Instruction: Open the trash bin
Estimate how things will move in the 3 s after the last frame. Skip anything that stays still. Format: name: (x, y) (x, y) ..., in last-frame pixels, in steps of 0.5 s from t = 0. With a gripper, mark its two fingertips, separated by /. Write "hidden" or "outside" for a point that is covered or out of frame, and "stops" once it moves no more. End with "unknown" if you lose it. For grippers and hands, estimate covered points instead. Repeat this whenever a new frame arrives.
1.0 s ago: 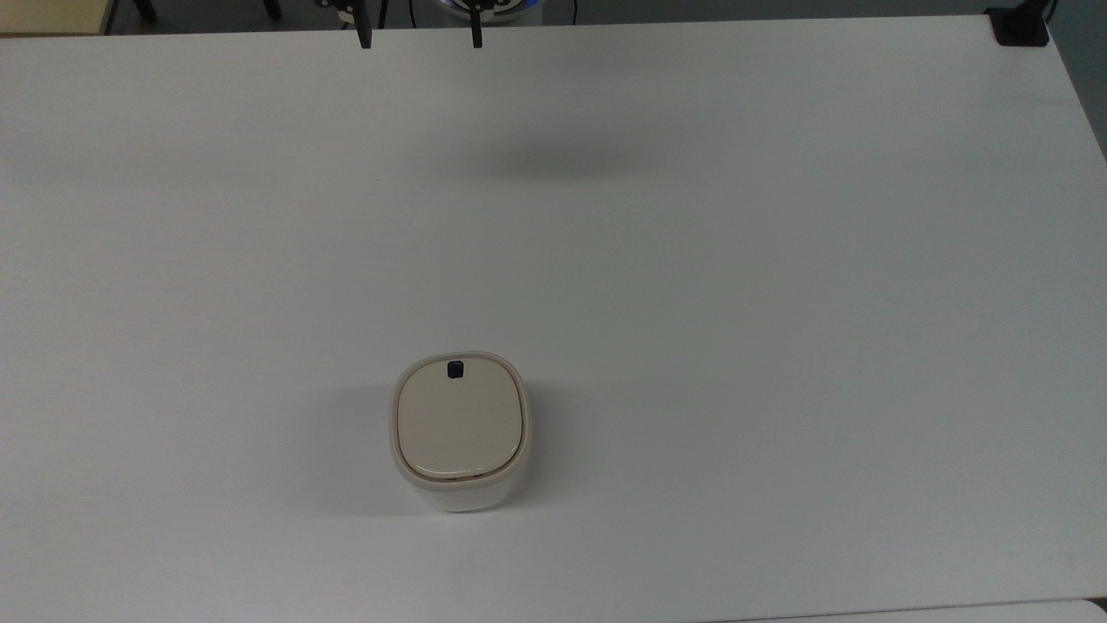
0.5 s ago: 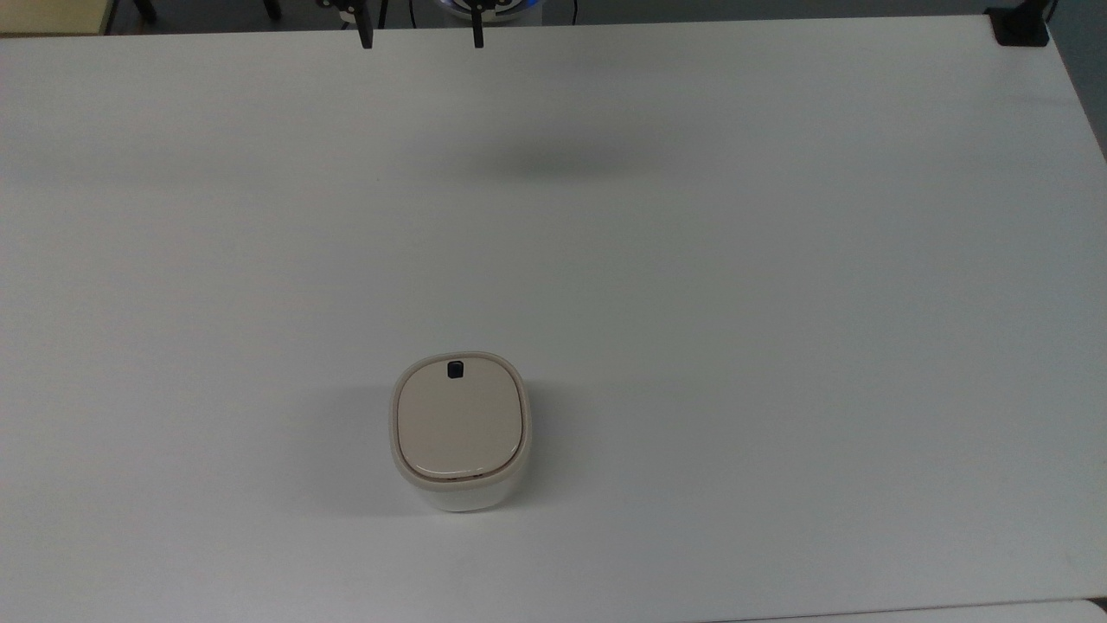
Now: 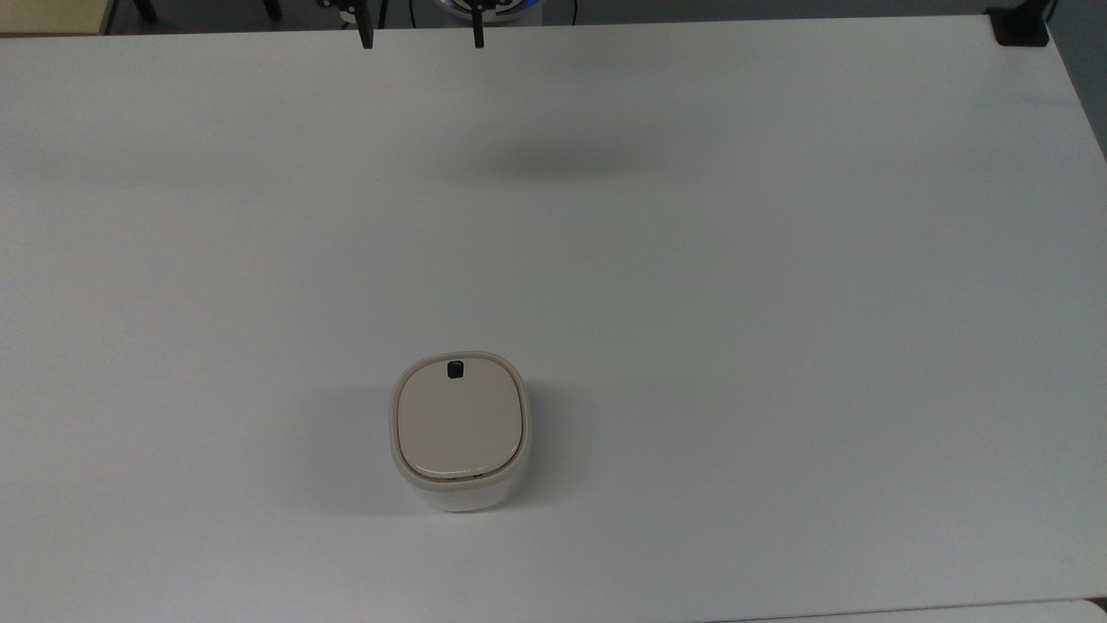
gripper: (376, 48)/(475, 47) (377, 66)/(473, 55) (393, 157)/(428, 153) (411, 292)/(411, 293) (451, 367)/(453, 367) (452, 374)/(454, 374) (426, 283)/(432, 285)

